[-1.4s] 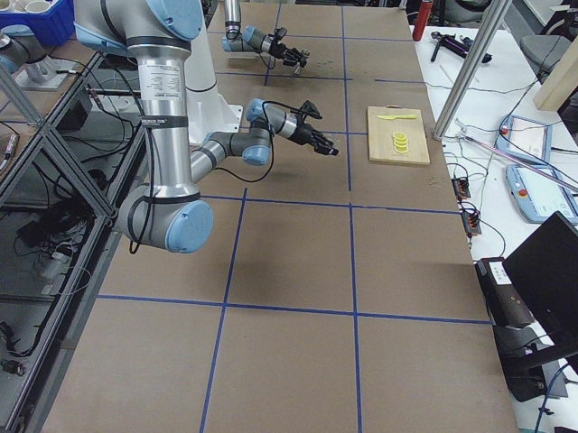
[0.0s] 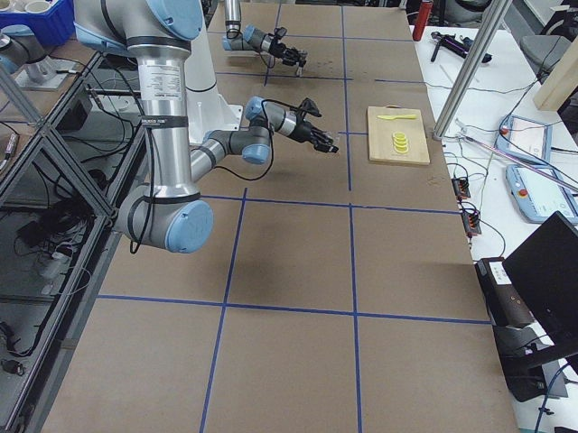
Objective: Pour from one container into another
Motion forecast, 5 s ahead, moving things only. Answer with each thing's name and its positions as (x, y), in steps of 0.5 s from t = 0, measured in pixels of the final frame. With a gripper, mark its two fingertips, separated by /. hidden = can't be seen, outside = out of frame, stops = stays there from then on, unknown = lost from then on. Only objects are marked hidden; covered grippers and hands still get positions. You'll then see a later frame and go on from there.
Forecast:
small clear glass cup: (331, 141) (332, 140) (332, 140) (332, 140) (332, 141) (332, 144) (331, 150) (329, 157) (321, 168) (313, 180) (304, 191)
robot's left gripper: (306, 67)/(304, 70) (306, 66)/(302, 71) (304, 62)/(298, 69) (298, 62)/(289, 70) (296, 50)/(286, 58) (307, 42)/(299, 50) (331, 37)/(323, 46) (339, 27)/(335, 34) (336, 24)/(332, 29) stops
robot's right gripper: (334, 144)/(338, 151) (334, 144)/(338, 151) (334, 143)/(338, 150) (334, 143)/(338, 150) (334, 144)/(338, 150) (335, 145)/(338, 151) (335, 148)/(338, 155) (335, 159)/(338, 168) (327, 184)/(329, 194) (312, 186)/(314, 196) (308, 191)/(310, 200)

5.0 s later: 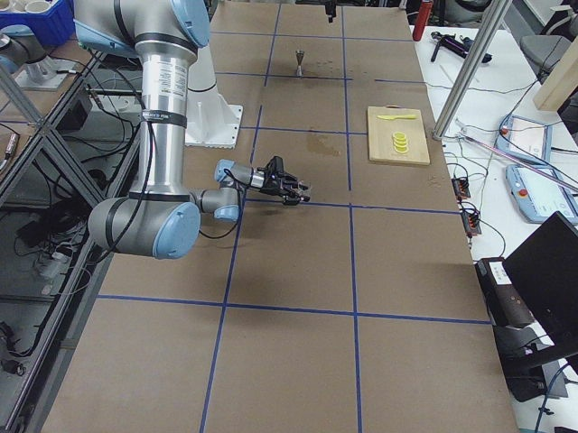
small clear glass cup: (304, 191) (304, 195) (303, 198) (301, 201) stops
robot's right gripper: (308, 191)/(310, 200) (308, 195)/(309, 204) (307, 199)/(309, 208) (307, 200)/(308, 210) (305, 202)/(306, 211) (304, 200)/(306, 213) (303, 197)/(305, 212) (303, 195)/(305, 211) (303, 194)/(305, 210) (302, 190)/(304, 209) (294, 190)/(297, 210)

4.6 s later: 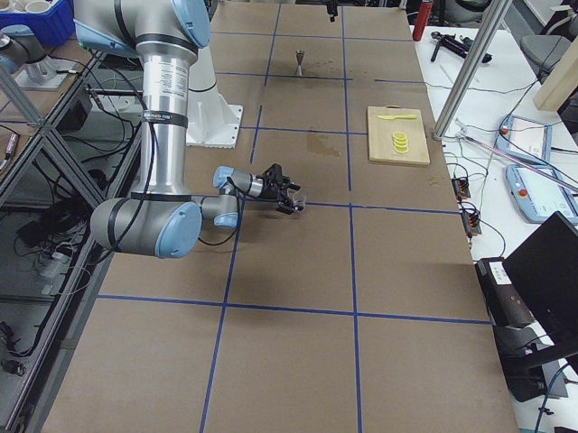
robot's left gripper: (336, 22)/(333, 28) (336, 22)/(333, 28) (336, 23)/(332, 29) (335, 24)/(332, 29) (336, 24)/(331, 30) (341, 10)/(336, 17) outside (327, 2)/(324, 7) (323, 5)/(320, 10) (322, 7)/(318, 13) outside/(320, 5)
robot's right gripper: (301, 190)/(303, 209) (291, 190)/(295, 210) (285, 198)/(289, 220) (311, 216)/(317, 241) (340, 232)/(350, 258) (350, 234)/(357, 264) (345, 238)/(352, 269) (319, 251)/(326, 281) (309, 258)/(315, 288) (312, 253)/(319, 283) (311, 248)/(318, 278)

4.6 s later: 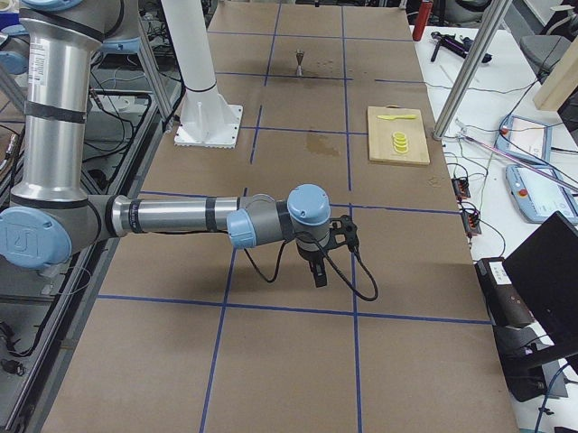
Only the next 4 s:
robot's left gripper: (322, 6)/(317, 13) outside/(321, 4) outside/(321, 5) outside/(320, 6) outside/(320, 6) outside/(321, 6) (323, 3)/(319, 9) outside/(322, 4) outside/(324, 0)

